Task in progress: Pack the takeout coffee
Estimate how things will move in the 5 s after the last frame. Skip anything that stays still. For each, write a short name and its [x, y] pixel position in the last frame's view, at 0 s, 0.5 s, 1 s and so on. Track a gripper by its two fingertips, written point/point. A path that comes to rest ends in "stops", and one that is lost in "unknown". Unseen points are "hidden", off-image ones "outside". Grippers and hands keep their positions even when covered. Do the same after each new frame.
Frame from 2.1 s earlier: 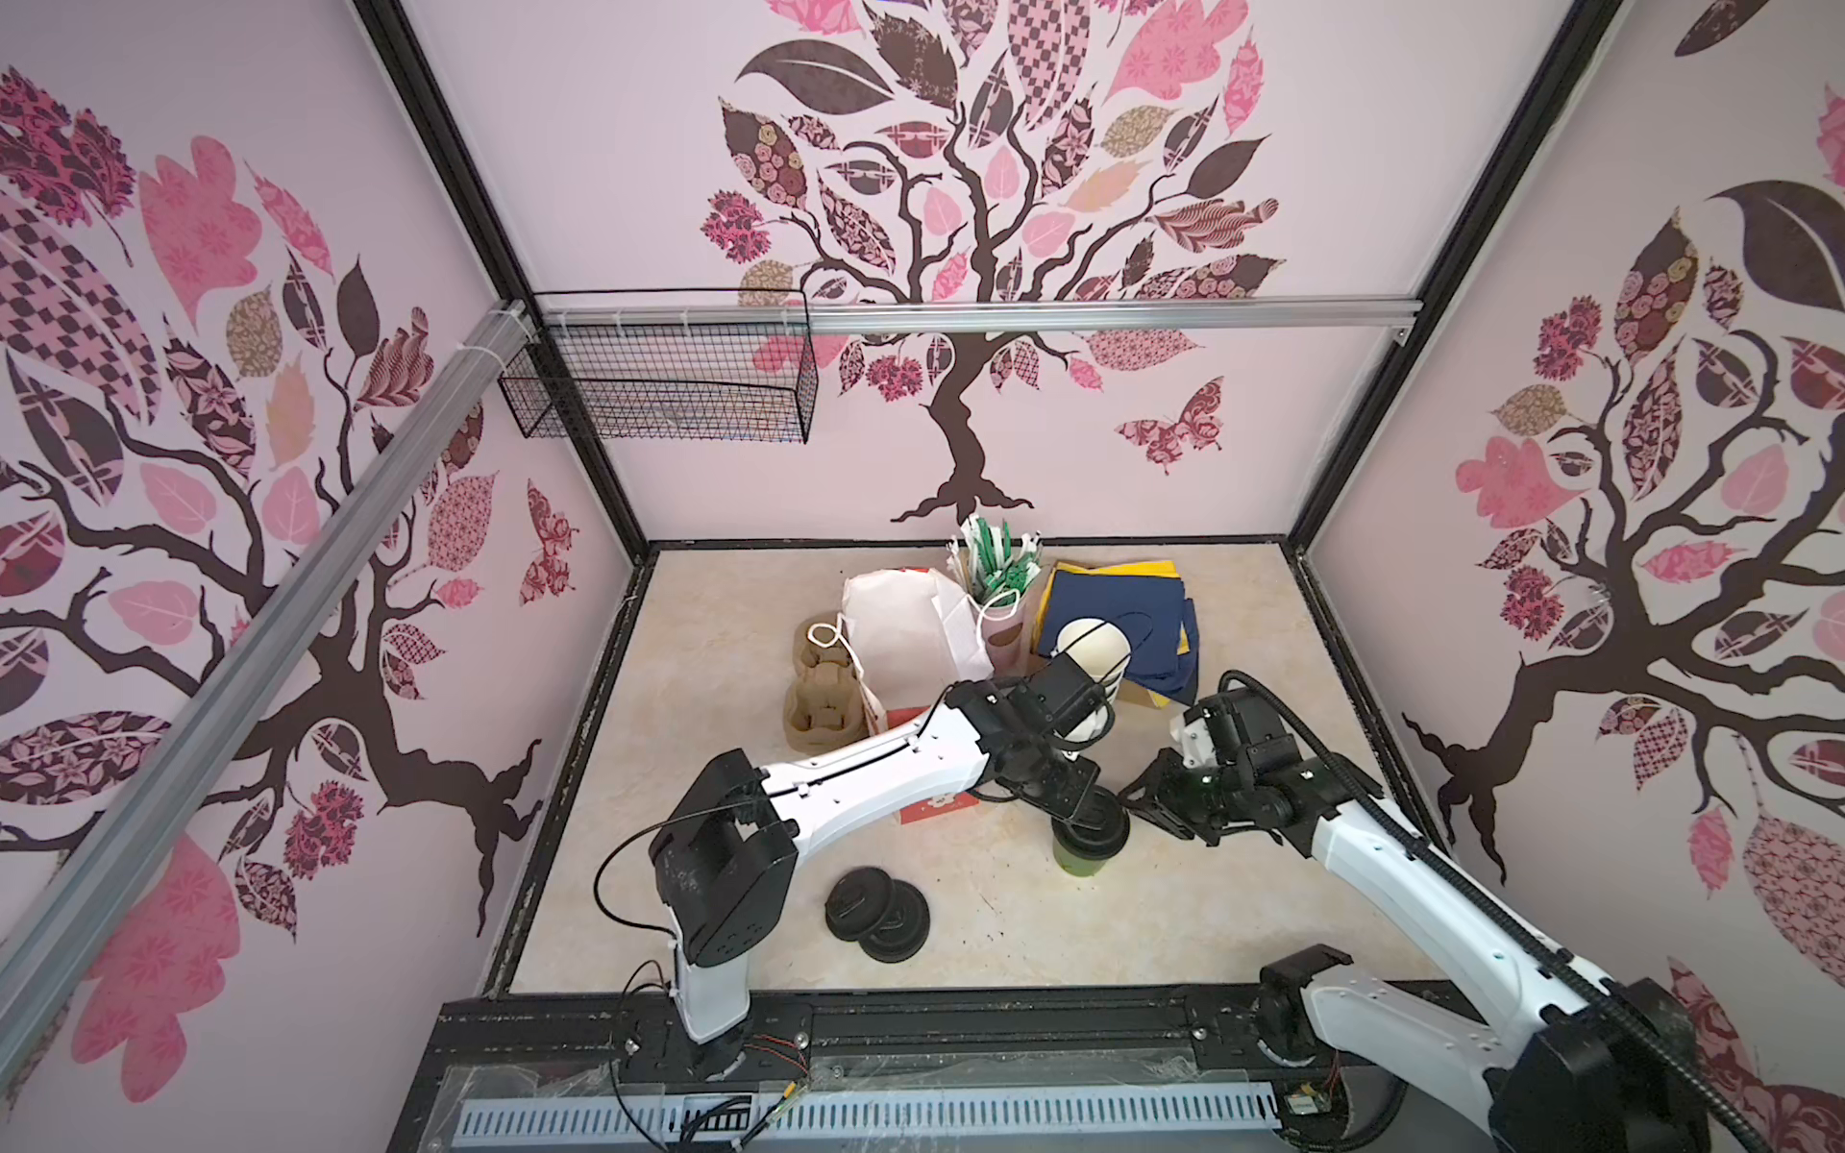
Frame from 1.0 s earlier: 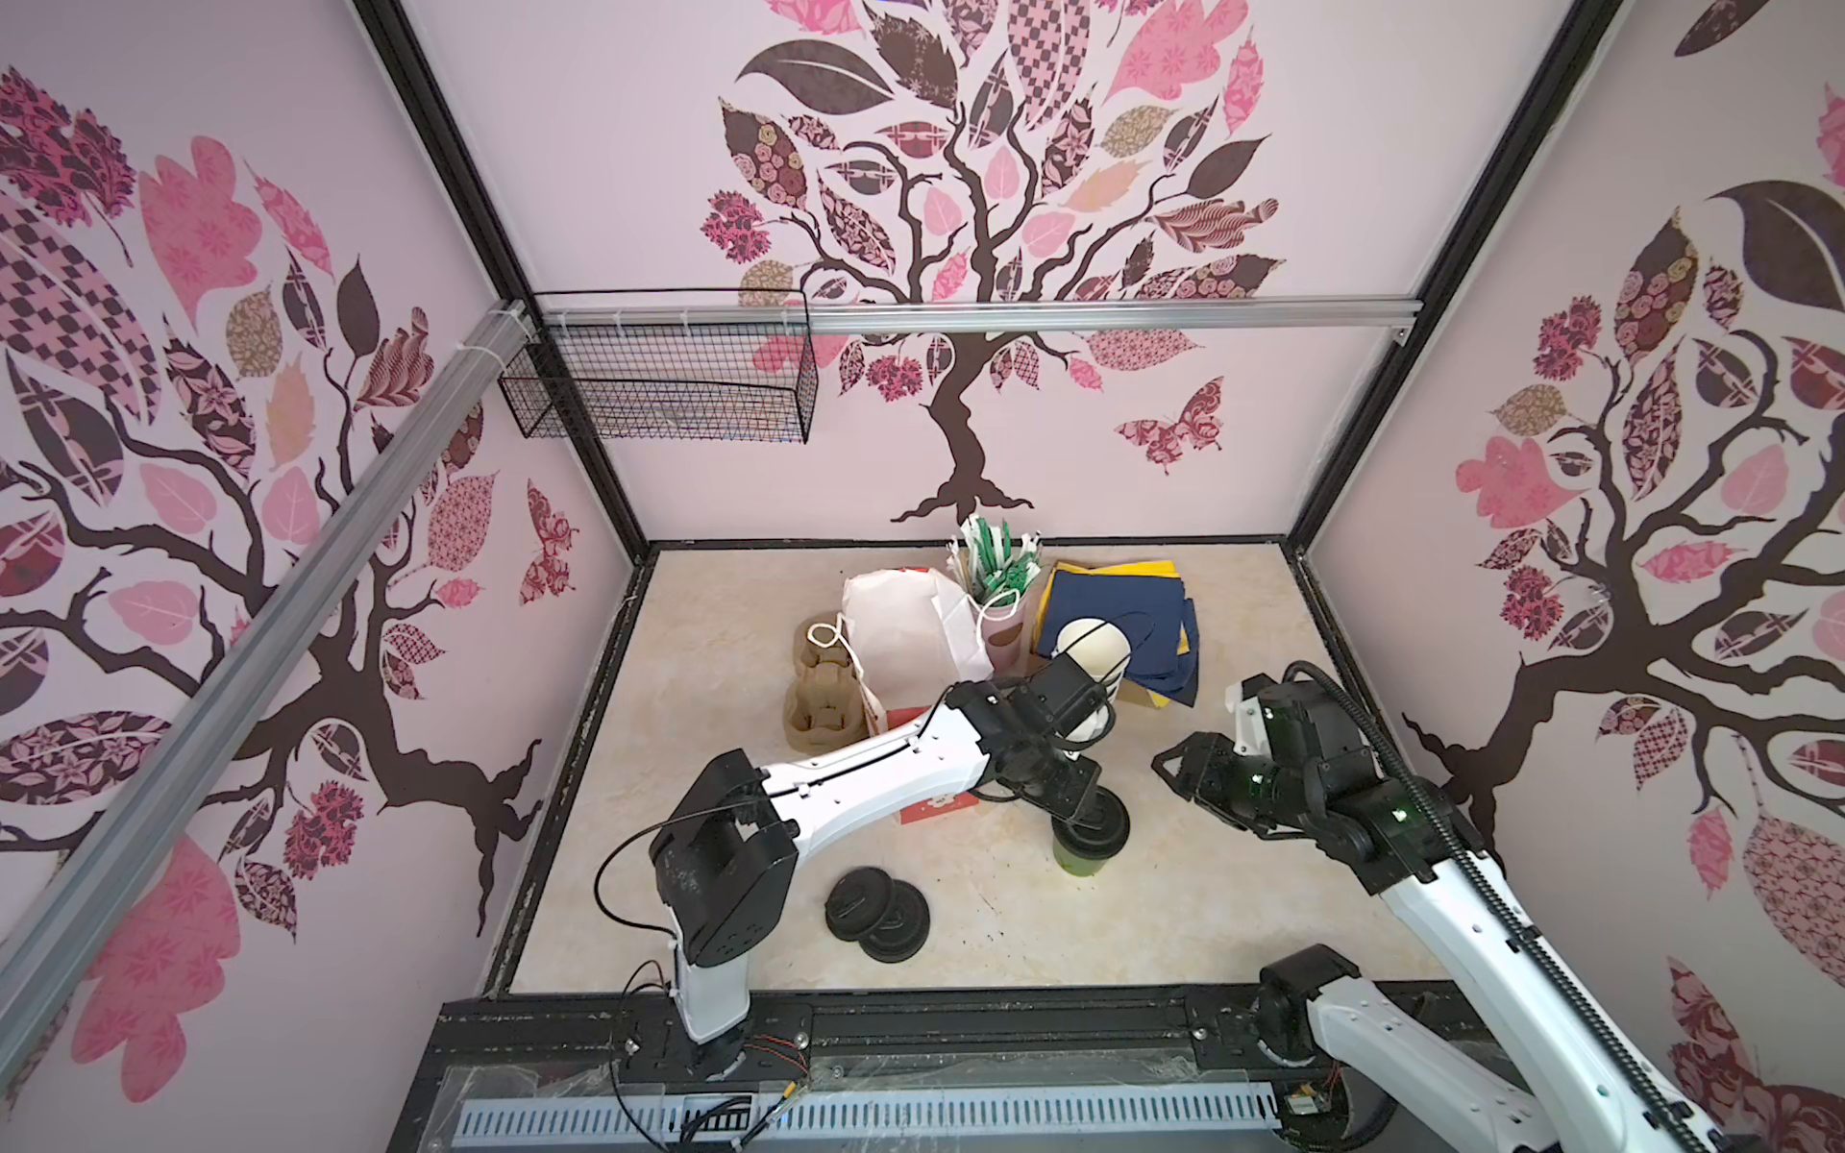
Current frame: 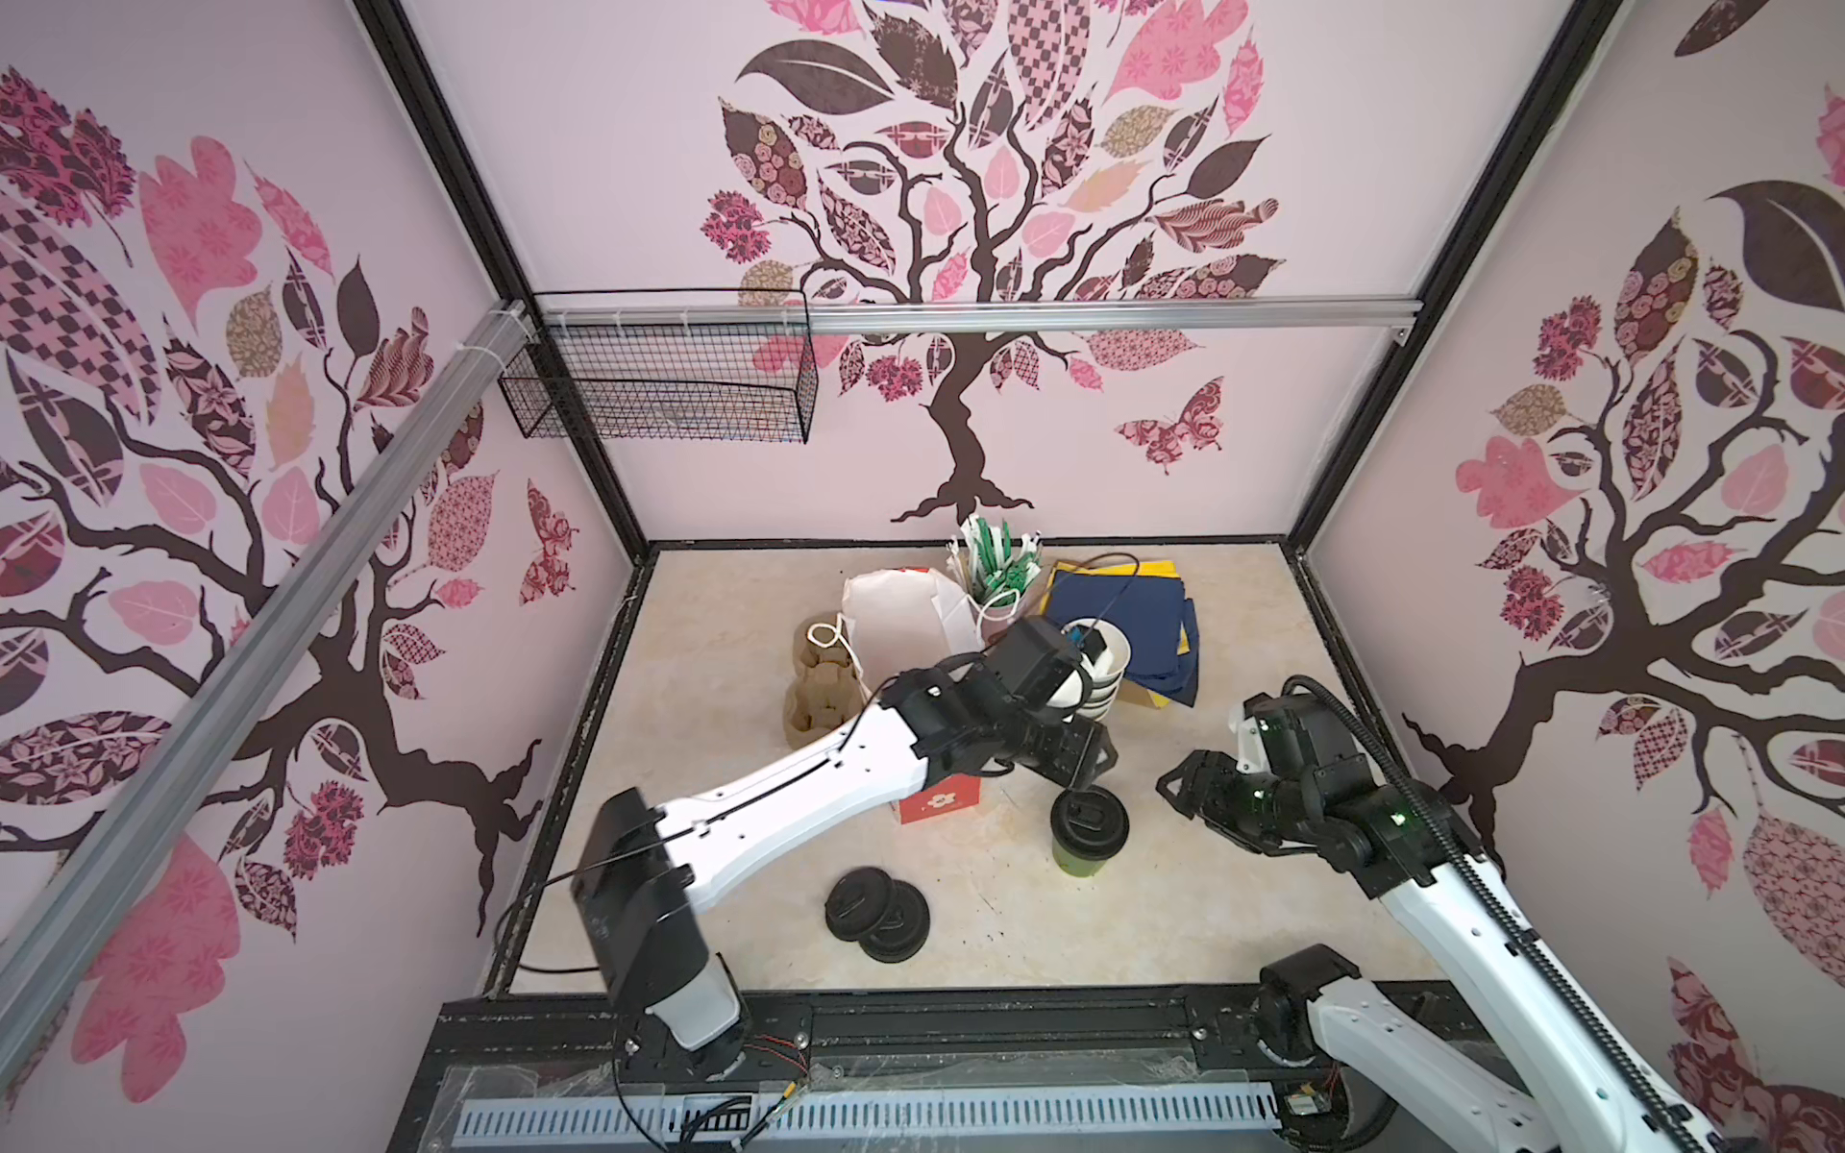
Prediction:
green paper cup: [1090, 660] [1090, 660] [1090, 660] [1090, 660] [1088, 658] [1085, 653] [1087, 636] [1095, 613] [1017, 874] [1002, 890] [994, 883]
robot's left gripper: [1081, 743]/[1113, 757] [859, 594]/[908, 592] [766, 698]/[810, 673] [768, 704]/[811, 676] [764, 703]/[805, 674] [754, 701]/[794, 671] [754, 701]/[795, 671] [776, 715]/[819, 686] [764, 761]/[803, 725] [760, 798]/[793, 757] [761, 805]/[792, 763]
robot's right gripper: [1158, 784]/[1195, 806] [1169, 699]/[1210, 713] [1122, 652]/[1162, 661] [1109, 639]/[1135, 641] [1115, 643]/[1129, 644] [1119, 643]/[1120, 643] [1121, 627]/[1123, 628] [1140, 591]/[1142, 591] [1038, 849]/[1039, 848] [1024, 862]/[1025, 861] [1019, 855]/[1022, 853]

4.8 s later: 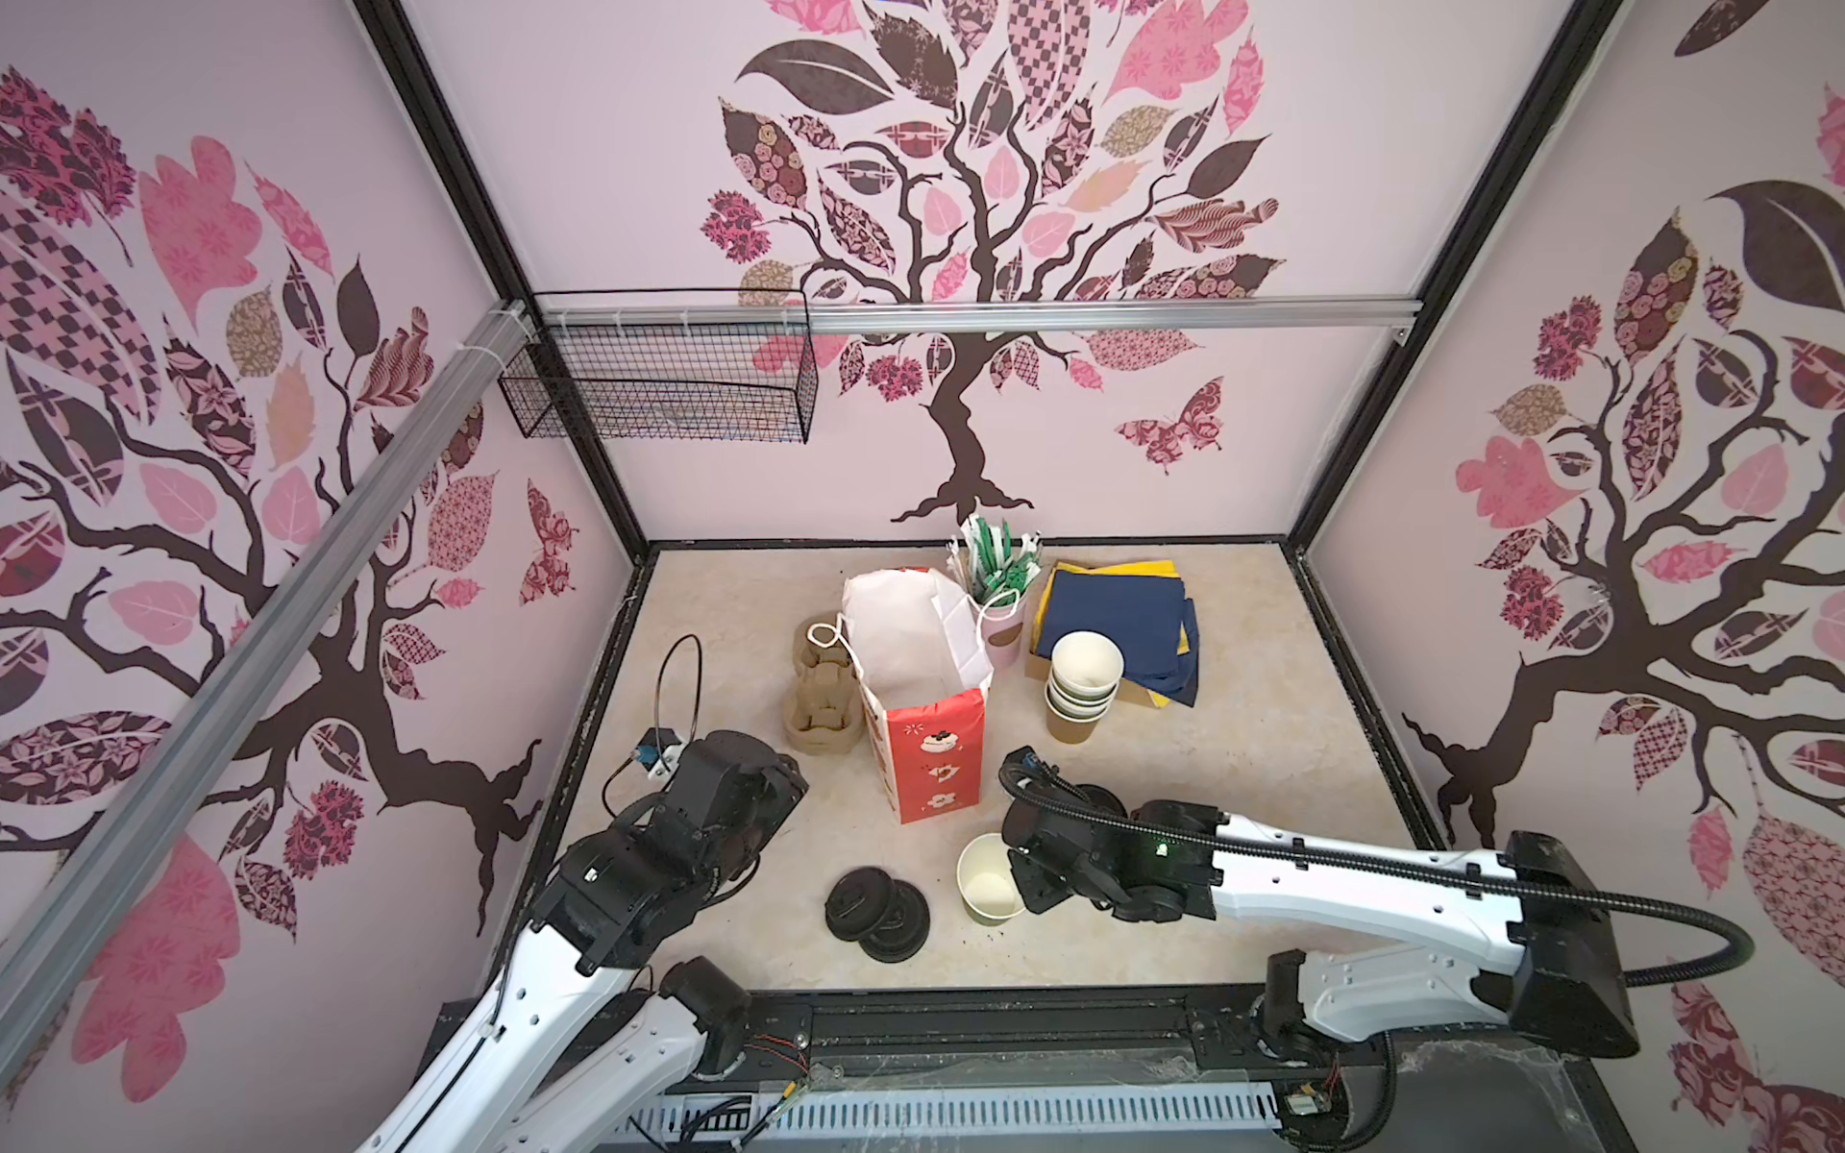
black plastic lid: [859, 902] [859, 902] [859, 902] [859, 902] [859, 902] [859, 902] [859, 902] [859, 902] [860, 902] [862, 900] [908, 888]
robot's left gripper: [761, 804]/[794, 762] [763, 805]/[795, 762] [751, 812]/[784, 768] [673, 822]/[706, 768] [518, 862]/[556, 791] [520, 876]/[556, 805] [532, 870]/[567, 802] [537, 867]/[572, 799] [542, 857]/[578, 790] [545, 852]/[581, 786] [556, 853]/[594, 788]
robot's right gripper: [1020, 854]/[1022, 854] [1009, 864]/[1039, 847] [996, 834]/[1028, 811] [895, 905]/[921, 864] [825, 920]/[865, 865] [829, 914]/[875, 859] [830, 916]/[876, 863] [833, 916]/[875, 869] [833, 920]/[876, 872] [834, 918]/[873, 874] [852, 901]/[891, 855]

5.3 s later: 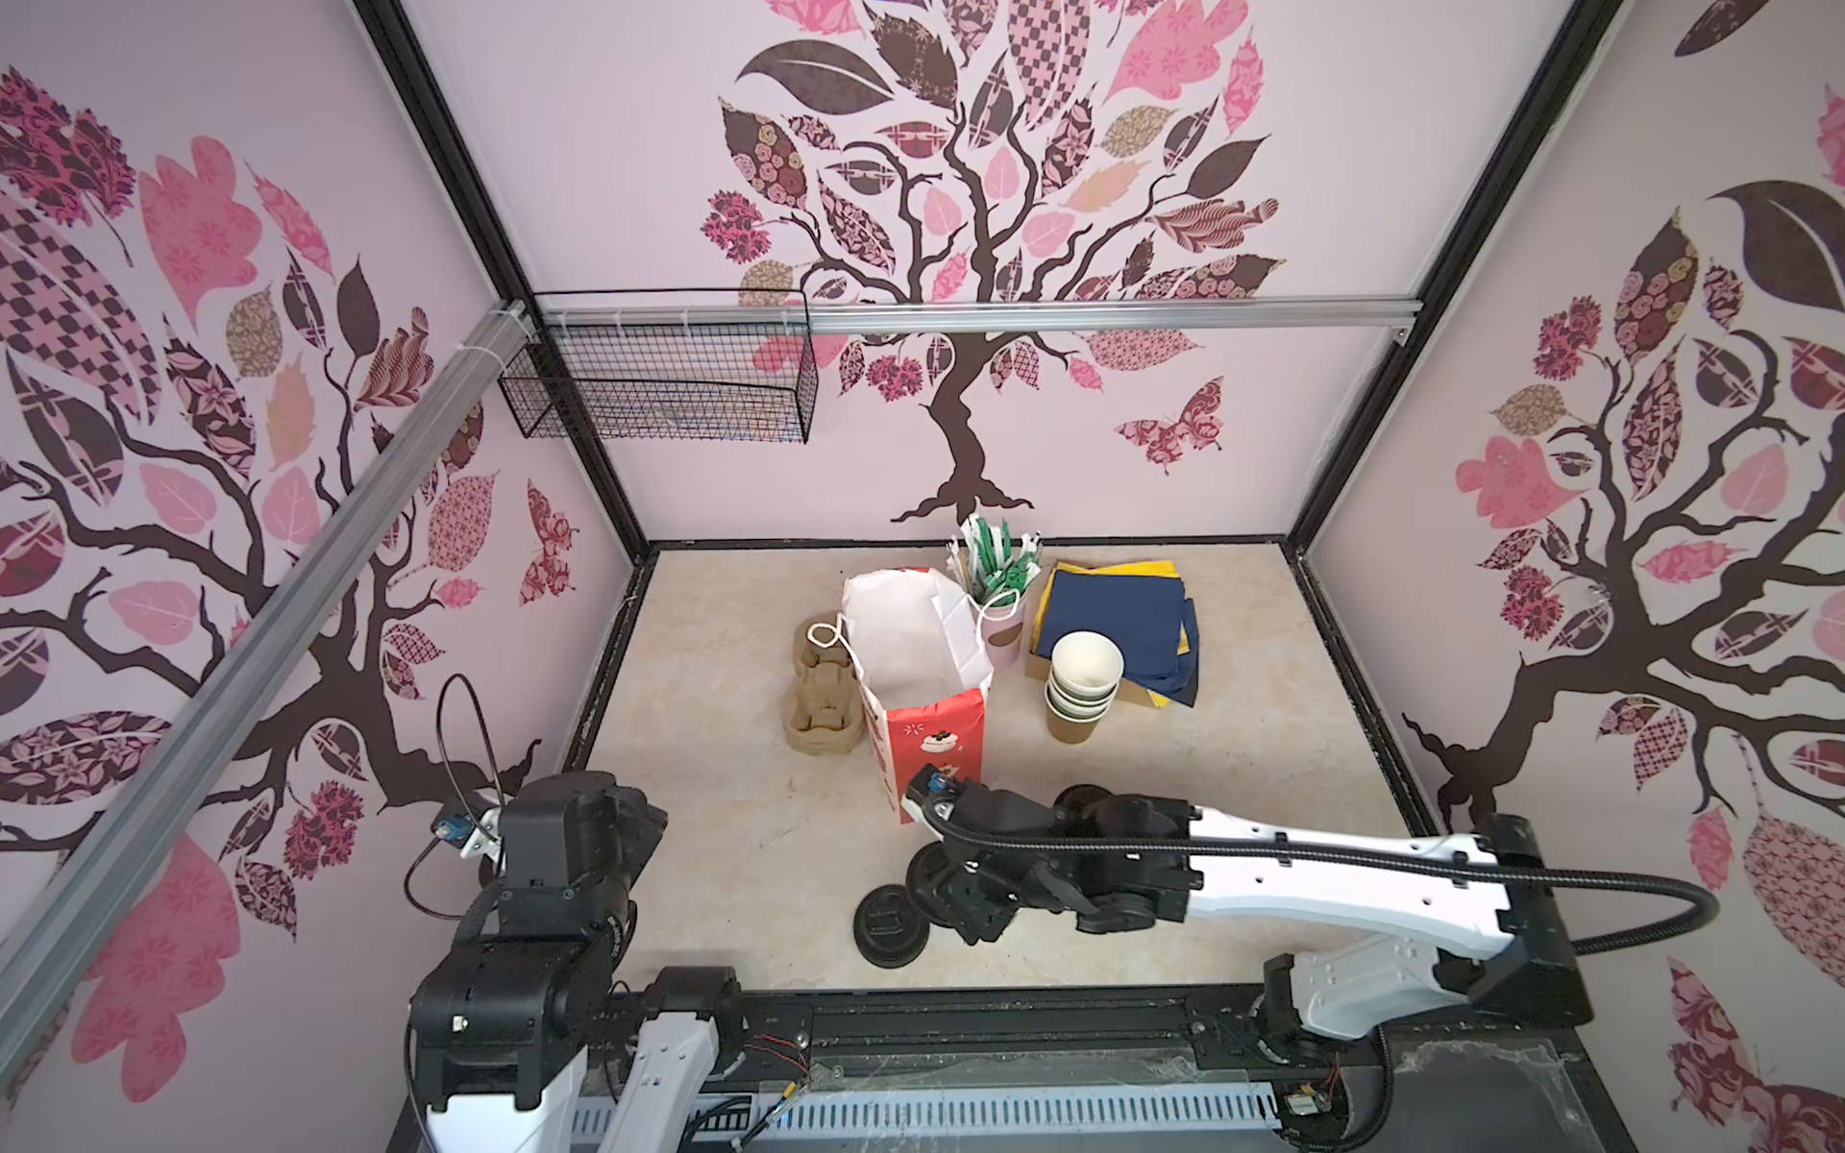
black plastic lid: [943, 879] [992, 878] stops
robot's left gripper: [586, 854]/[626, 792] [647, 843]/[691, 792] [654, 842]/[697, 791] [654, 841]/[698, 791] [655, 842]/[698, 792] [658, 843]/[701, 793] [680, 842]/[723, 795] [767, 830]/[801, 798] [870, 863]/[898, 844] [925, 863]/[956, 850] [928, 882]/[959, 873]
robot's right gripper: [925, 895]/[963, 848] [975, 897]/[1012, 850] [972, 893]/[1011, 845] [971, 896]/[1010, 848] [969, 899]/[1008, 850] [970, 899]/[1009, 850] [969, 902]/[1006, 854] stops

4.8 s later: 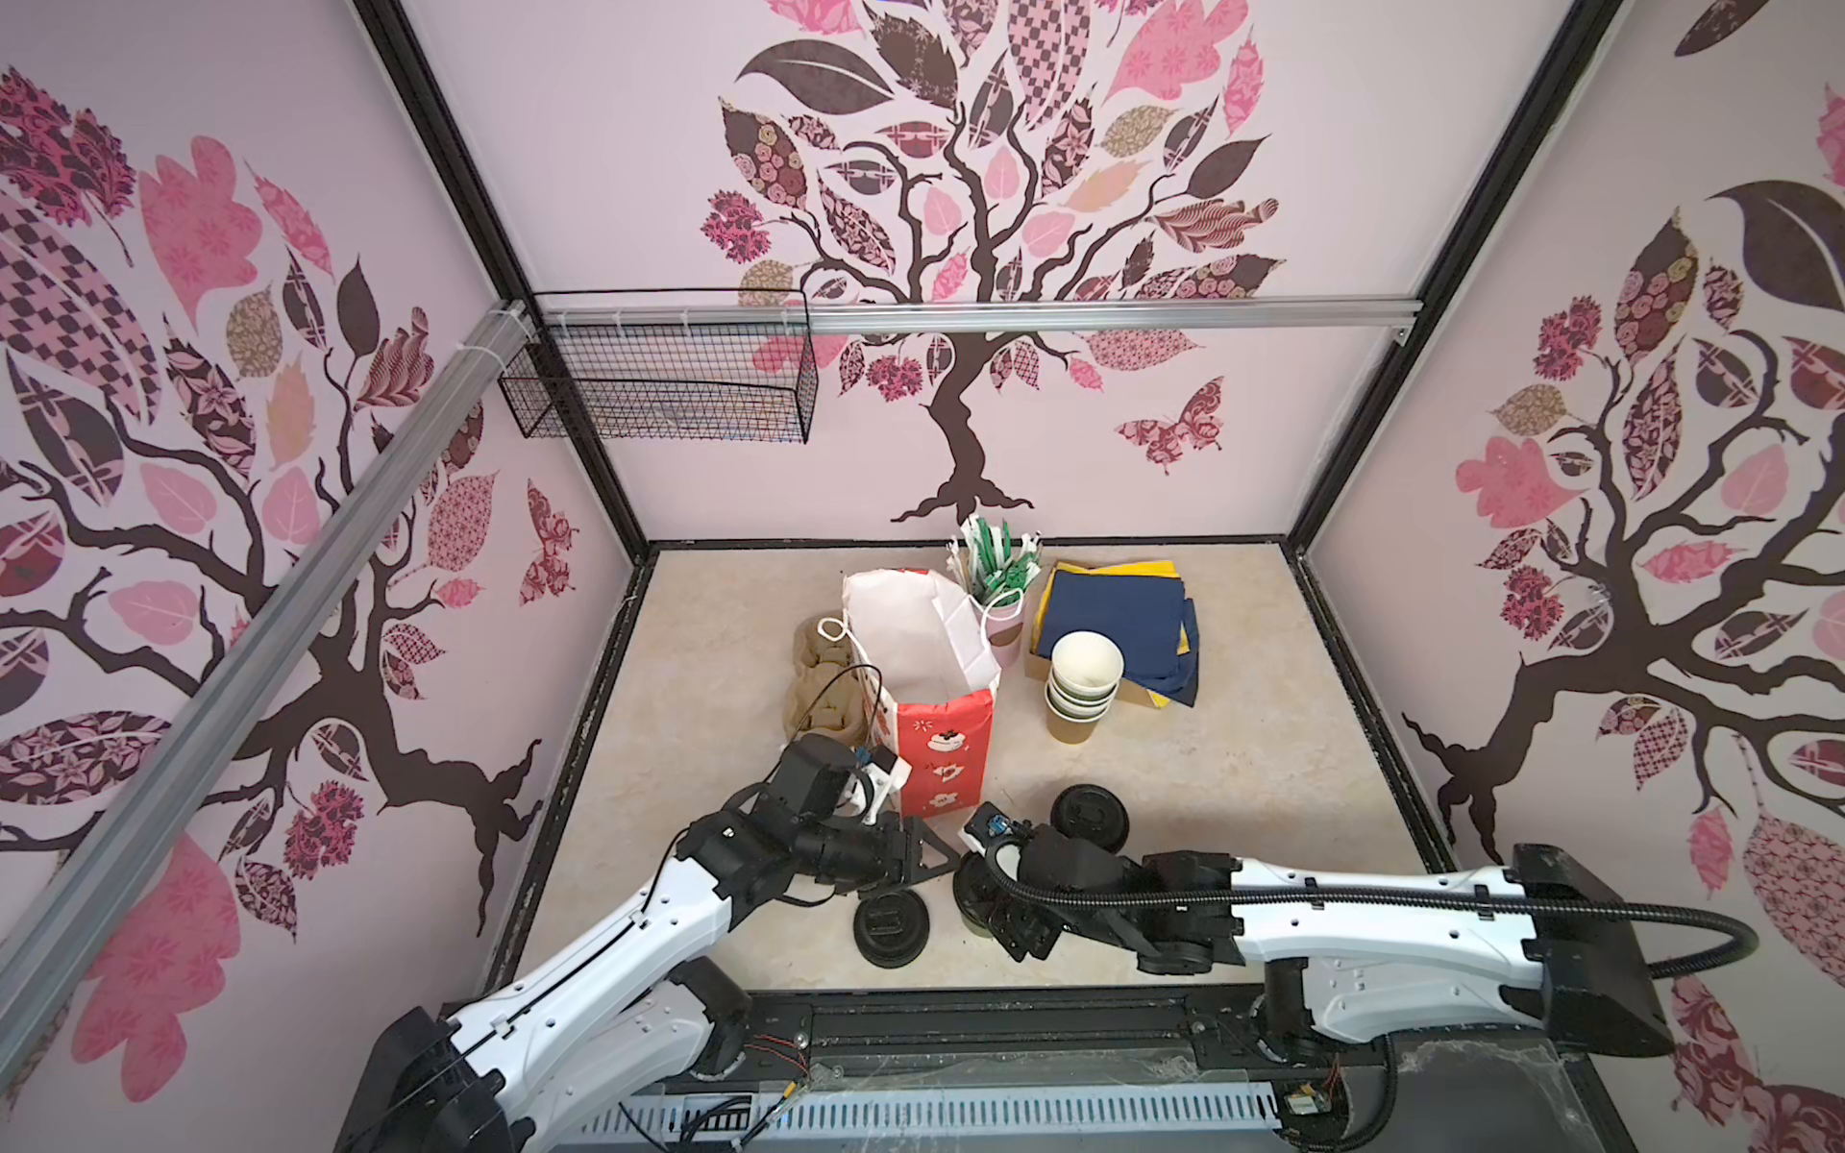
robot's right gripper: [970, 914]/[1005, 859] [967, 917]/[1000, 861] [958, 919]/[995, 858] [961, 925]/[1004, 854] [959, 929]/[1002, 858] [946, 917]/[990, 848] [990, 857]/[1030, 827] [1029, 862]/[1053, 855] [1020, 888]/[1050, 879] stops

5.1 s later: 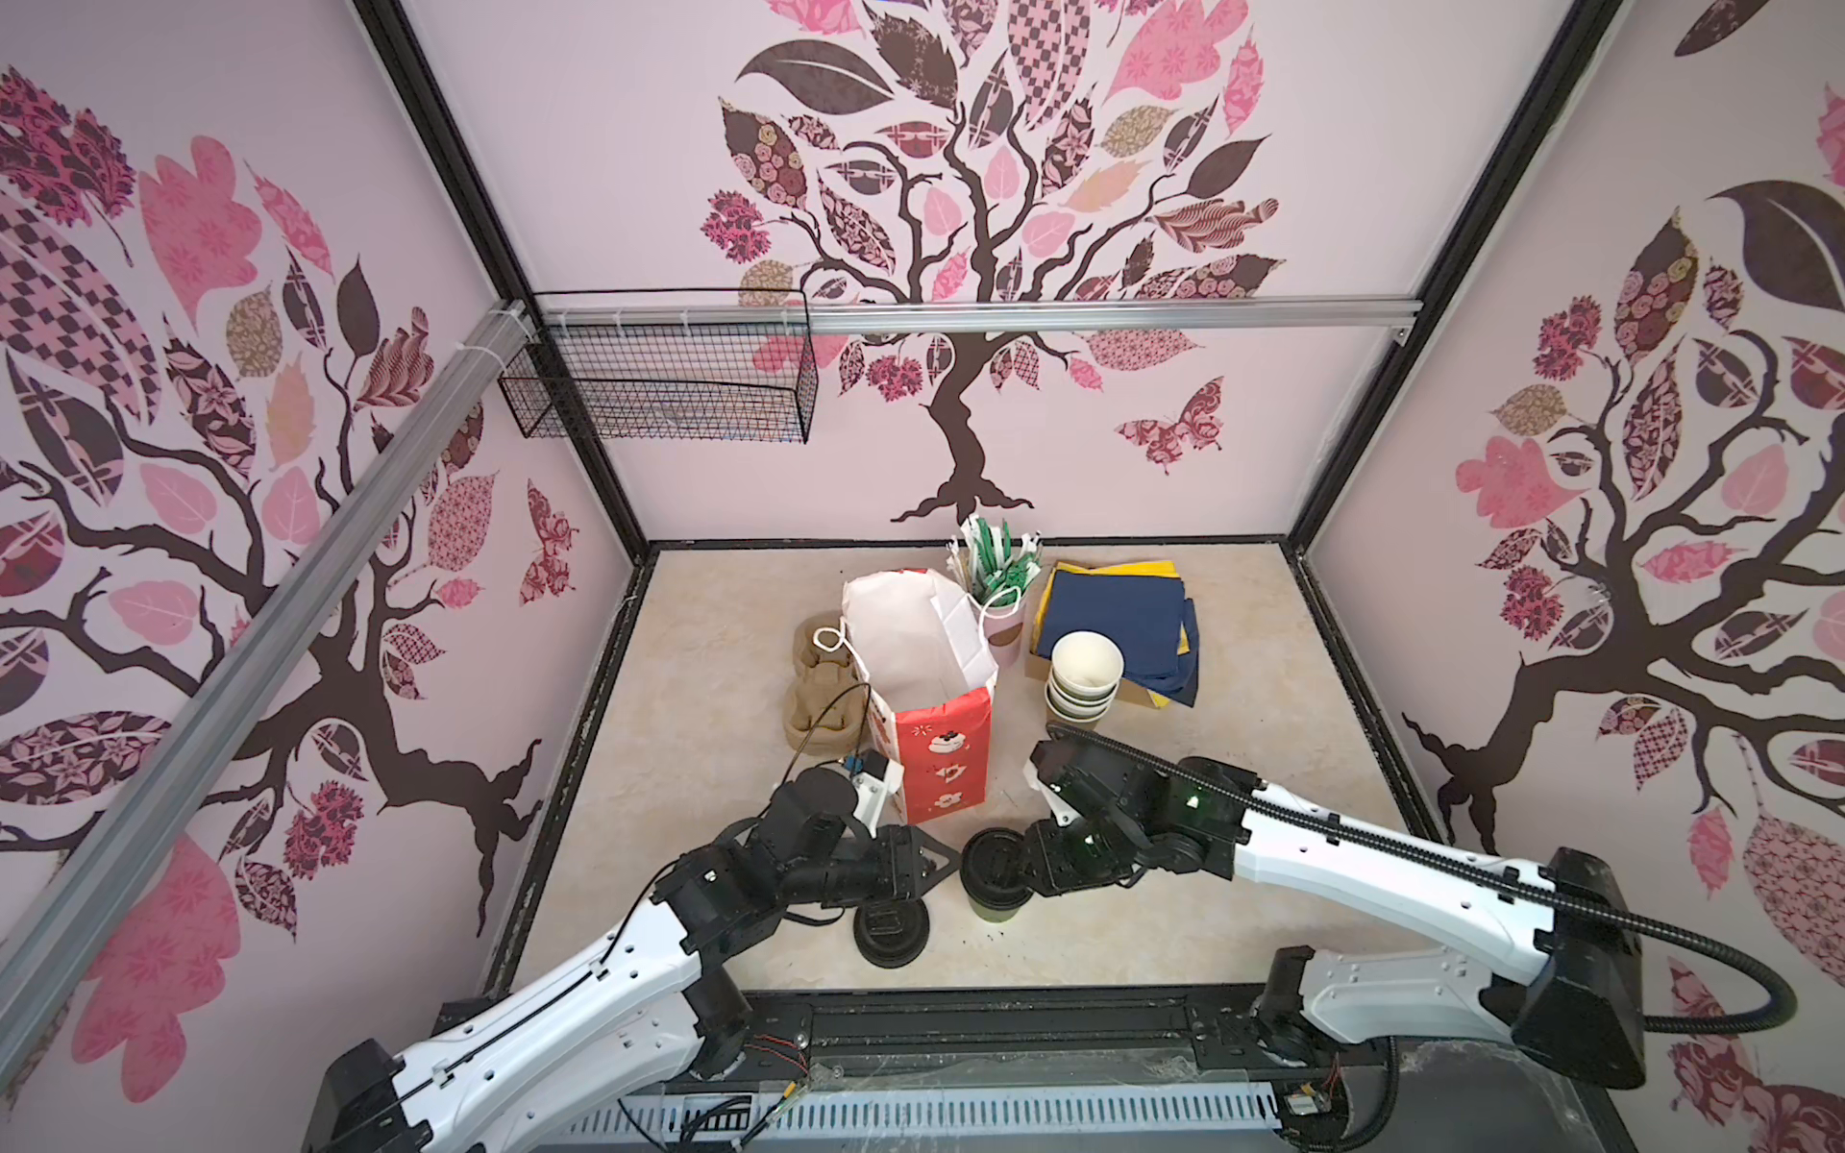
robot's left gripper: [937, 870]/[960, 864] [948, 871]/[975, 859] [956, 876]/[979, 865] [958, 875]/[978, 866] [956, 876]/[977, 867] [956, 877]/[978, 868] [956, 877]/[978, 868] [956, 877]/[979, 868] [946, 882]/[979, 869] [937, 871]/[973, 858] [841, 830]/[881, 811]
robot's right gripper: [1017, 876]/[1042, 872] [1019, 870]/[1038, 870] [1020, 874]/[1035, 874] [1019, 877]/[1032, 877] [1010, 859]/[1035, 859] [1011, 840]/[1029, 842] [1012, 843]/[1023, 845] [1004, 840]/[1027, 842] [1013, 844]/[1043, 844] [1021, 832]/[1057, 830] [1105, 714]/[1150, 715]

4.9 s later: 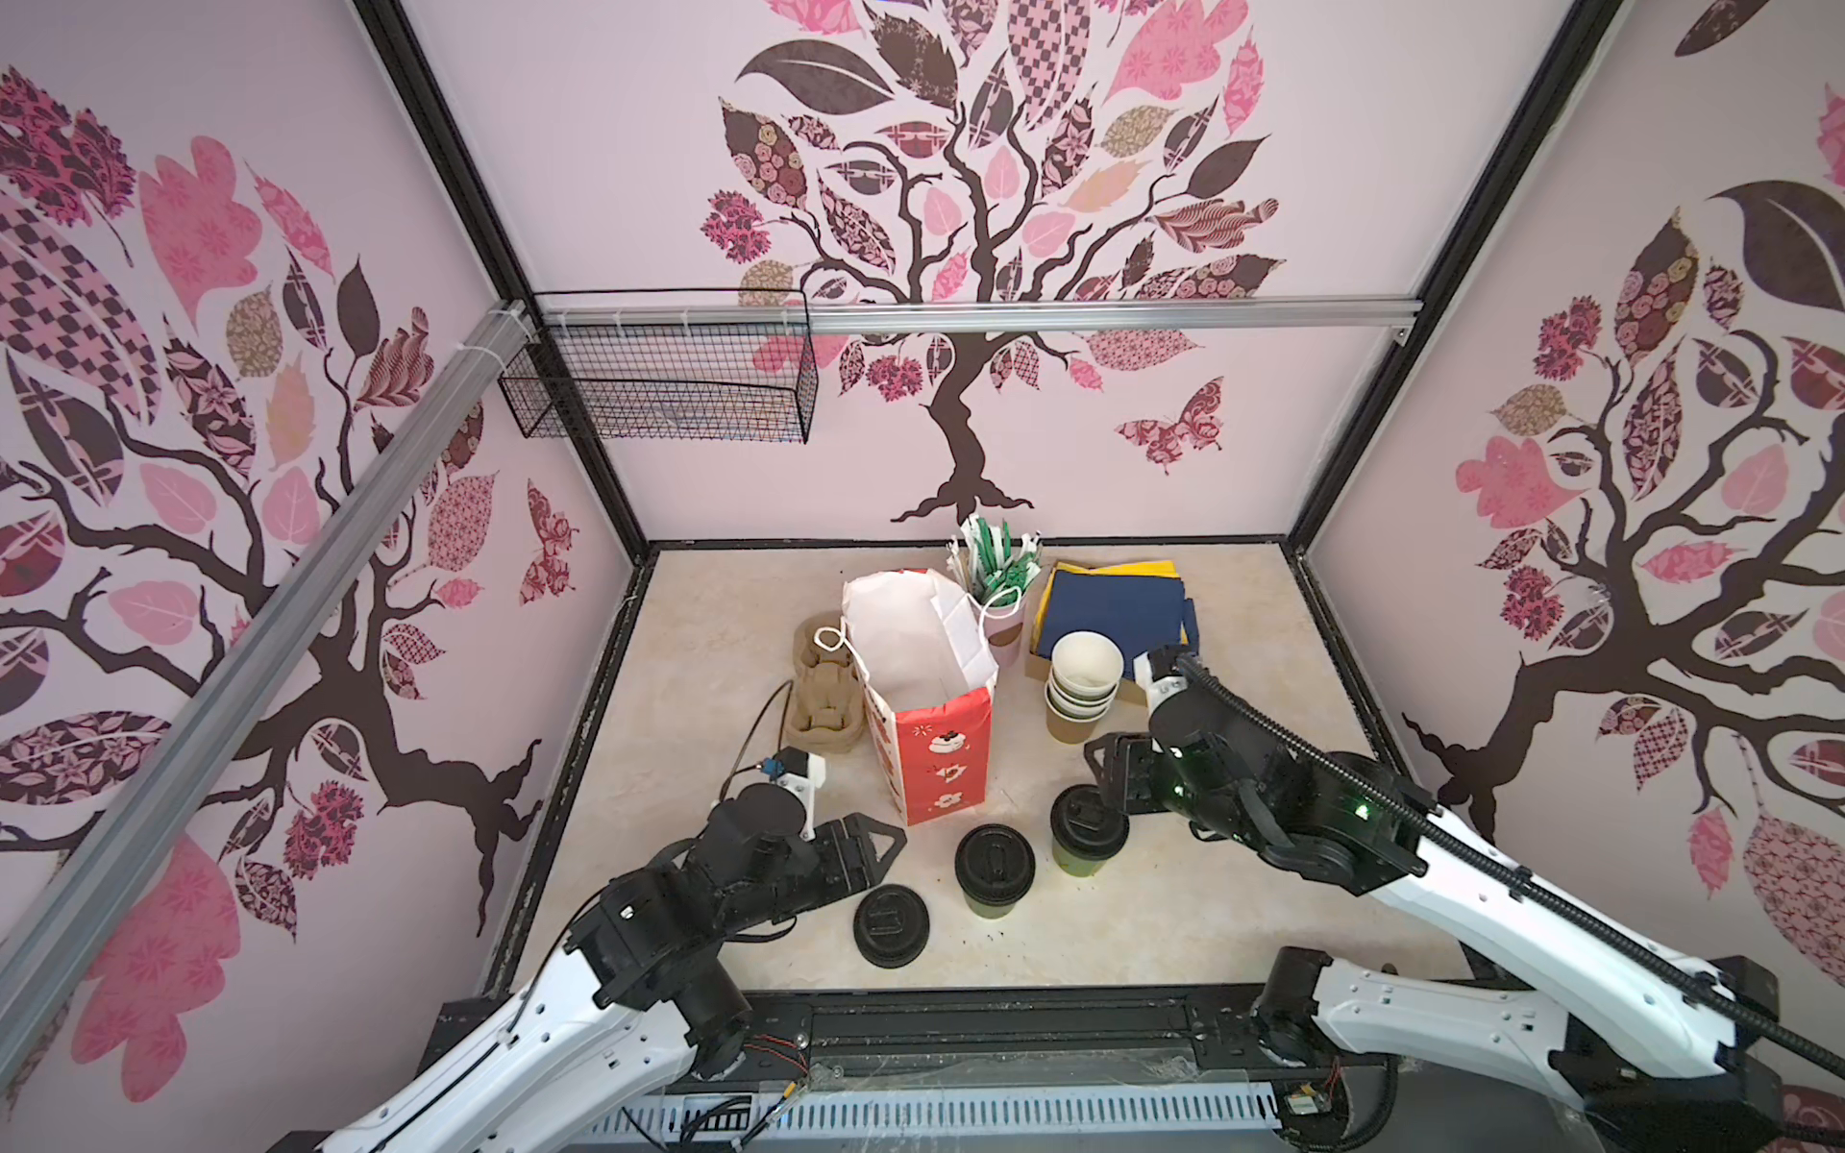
robot's left gripper: [867, 856]/[906, 841] [712, 722]/[769, 687] [712, 700]/[751, 668] [767, 718]/[803, 700] [776, 703]/[796, 696] [743, 715]/[758, 709] [733, 701]/[759, 690] [780, 674]/[810, 665] stops
robot's right gripper: [1084, 749]/[1128, 747] [1128, 658]/[1176, 665] [1119, 644]/[1167, 651] [1124, 634]/[1173, 642] [1120, 637]/[1169, 647] stops

